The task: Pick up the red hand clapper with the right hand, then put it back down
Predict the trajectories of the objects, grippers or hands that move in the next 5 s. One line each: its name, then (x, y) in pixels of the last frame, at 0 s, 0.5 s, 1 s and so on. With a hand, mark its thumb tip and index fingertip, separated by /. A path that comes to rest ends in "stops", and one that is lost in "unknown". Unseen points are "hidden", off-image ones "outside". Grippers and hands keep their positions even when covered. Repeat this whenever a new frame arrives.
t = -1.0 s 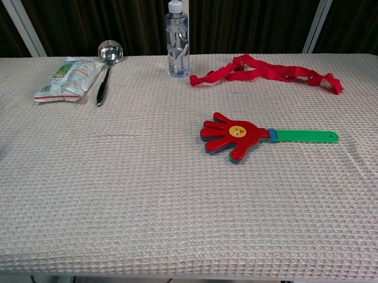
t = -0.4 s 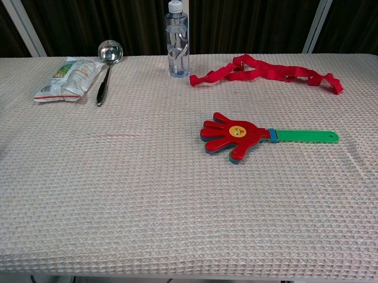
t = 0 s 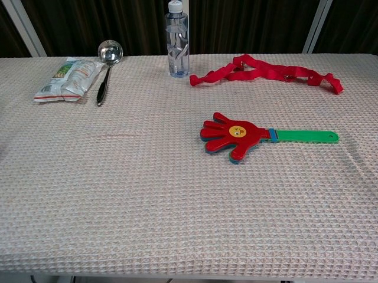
red hand clapper: (260, 136) (260, 136) (260, 136) (260, 136) (260, 135) (259, 134) (249, 112) (289, 19) (327, 17) (294, 58) (319, 47)
right robot hand: outside (305, 130)/(286, 75) (278, 141)/(263, 104) (266, 145)/(256, 120) (263, 142)/(256, 125) (262, 139)/(257, 124) (253, 117)/(249, 102) (288, 28)/(297, 19) (322, 16)/(329, 11) (302, 62)/(303, 42) (308, 64)/(311, 44)

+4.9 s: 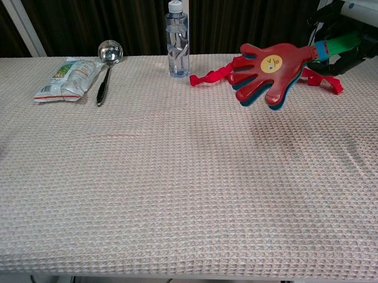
red hand clapper: (298, 62) (376, 3) (376, 5) (310, 39) (325, 12) (357, 3) (329, 17) (290, 45) (264, 80) (246, 125) (247, 135)
right robot hand: (308, 64)/(311, 44) outside outside (318, 43)/(316, 24) (321, 13)/(324, 7) outside (305, 32)/(304, 11) (297, 51)/(296, 30) (270, 84)/(267, 64) (274, 118)/(270, 81) (361, 110)/(377, 56)

